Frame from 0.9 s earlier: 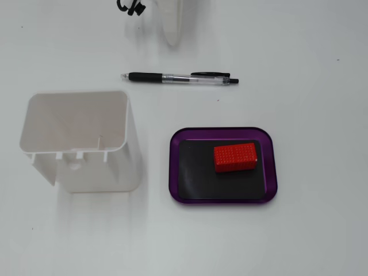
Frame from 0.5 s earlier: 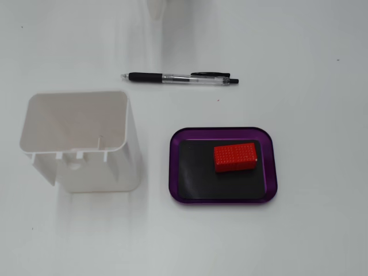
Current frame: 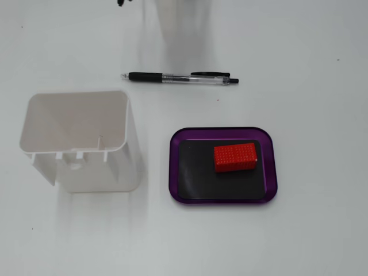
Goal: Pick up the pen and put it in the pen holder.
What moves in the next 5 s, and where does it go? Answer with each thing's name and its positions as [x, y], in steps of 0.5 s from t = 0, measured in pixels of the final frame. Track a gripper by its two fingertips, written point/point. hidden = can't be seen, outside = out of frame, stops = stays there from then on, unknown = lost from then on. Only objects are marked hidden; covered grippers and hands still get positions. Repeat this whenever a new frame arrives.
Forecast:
black and clear pen: [180, 78] [180, 78] [176, 52] [171, 26] [167, 0] [144, 42] [121, 84] [105, 108] [105, 112] [106, 112] [95, 134]
white robot gripper: [172, 41]/[174, 32] [208, 85]/[199, 69] outside outside outside outside outside [88, 112]/[109, 105] [90, 116]/[110, 110] [90, 117]/[110, 111] [83, 120]/[109, 113]

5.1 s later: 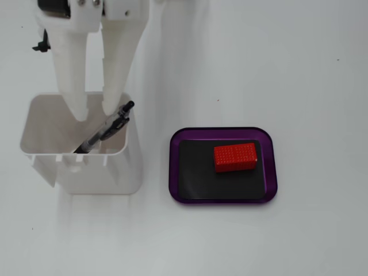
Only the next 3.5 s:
white robot gripper: [81, 120]/[109, 114] outside outside outside [168, 46]/[170, 45] stops

